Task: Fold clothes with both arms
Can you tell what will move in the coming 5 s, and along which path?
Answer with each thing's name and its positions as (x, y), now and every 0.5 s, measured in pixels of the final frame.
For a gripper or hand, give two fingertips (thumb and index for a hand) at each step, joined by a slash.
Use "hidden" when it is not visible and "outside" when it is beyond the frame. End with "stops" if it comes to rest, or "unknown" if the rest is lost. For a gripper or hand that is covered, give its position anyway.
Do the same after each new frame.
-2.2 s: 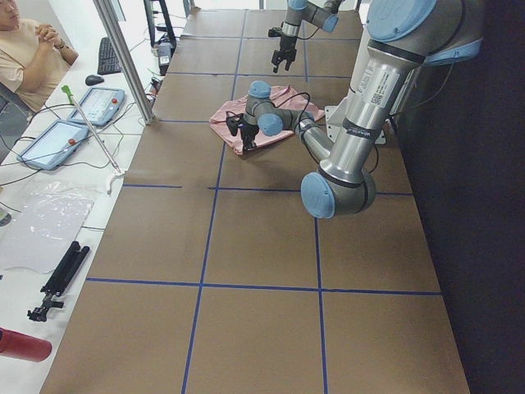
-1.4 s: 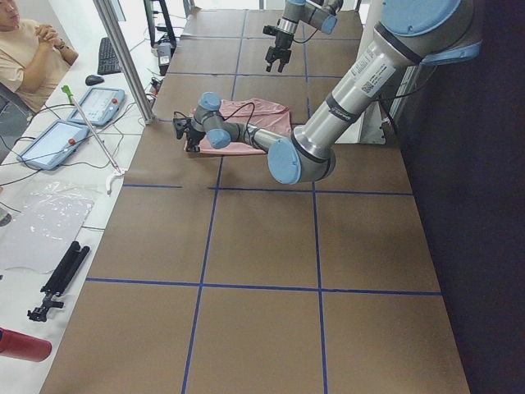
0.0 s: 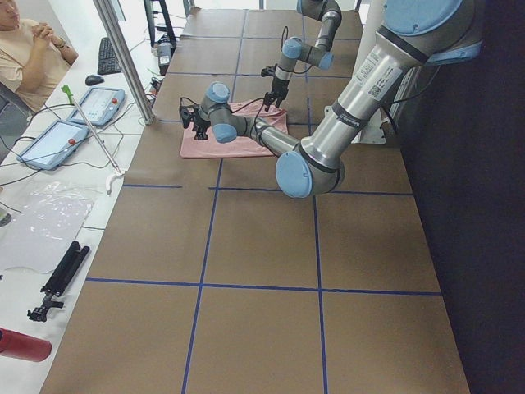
robot's left gripper: (197, 139)/(195, 132) (198, 139)/(197, 131) (200, 138)/(198, 130) (203, 139)/(201, 132) (204, 138)/(202, 131) (205, 137)/(203, 129) (210, 135)/(207, 127) (251, 135)/(247, 128) (287, 143)/(282, 137) (297, 148)/(292, 142) (299, 151)/(294, 145)
robot's right gripper: (266, 112)/(276, 108) (269, 111)/(278, 107) (273, 113)/(283, 108) (275, 114)/(284, 110) (276, 115)/(283, 111) (280, 114)/(280, 114) (280, 111)/(280, 111) (285, 106)/(285, 106) stops

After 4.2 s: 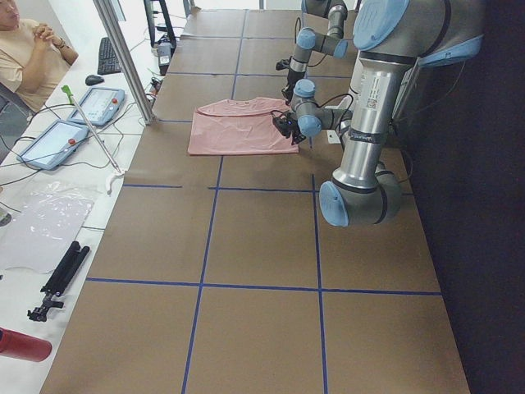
robot's left gripper: (293, 145)/(288, 138) (299, 150)/(293, 144) (300, 152)/(294, 146) (300, 152)/(296, 148) (298, 149)/(298, 148) (300, 133)/(300, 133) (292, 117)/(292, 117) (246, 125)/(246, 124) (230, 130)/(230, 130) (212, 140)/(212, 139) (203, 152)/(198, 140)
robot's right gripper: (287, 106)/(287, 105) (287, 106)/(287, 105) (287, 105)/(287, 105) (287, 105)/(287, 105) (287, 105)/(287, 104) (293, 98)/(293, 98) (287, 81)/(287, 81) (248, 85)/(248, 85) (229, 94)/(229, 94) (216, 102)/(218, 102) (197, 91)/(208, 87)

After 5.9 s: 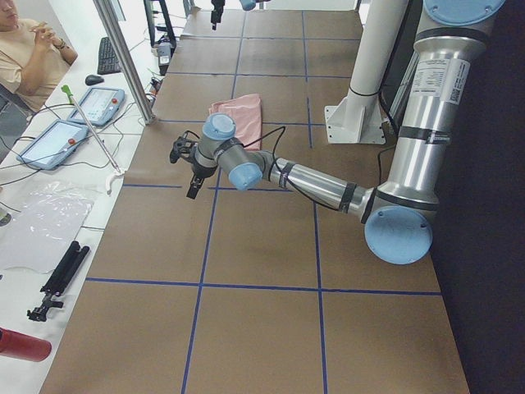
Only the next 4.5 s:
human hand on the left: (44, 30)/(49, 26) (45, 29)/(50, 26) (46, 29)/(51, 26) (47, 29)/(52, 26) (46, 29)/(52, 26) (47, 35)/(53, 31) (49, 44)/(56, 41) (51, 54)/(58, 52) (35, 41)/(41, 37) (18, 27)/(23, 22)
human hand on the right: (39, 25)/(30, 29) (40, 24)/(33, 28) (41, 23)/(36, 26) (43, 23)/(38, 25) (42, 23)/(37, 25) (44, 27)/(38, 31) (47, 35)/(42, 42) (51, 43)/(46, 52) stops
robot's left gripper: (190, 198)/(200, 178) (188, 238)/(202, 214) (184, 255)/(199, 230) (195, 261)/(207, 234) (235, 281)/(242, 252) (233, 281)/(240, 253) (219, 260)/(226, 232) (219, 255)/(226, 228) (245, 267)/(249, 240) (233, 261)/(240, 234)
robot's right gripper: (215, 30)/(219, 24) (230, 9)/(230, 3) (240, 8)/(239, 1) (248, 11)/(247, 4) (261, 14)/(260, 7) stops

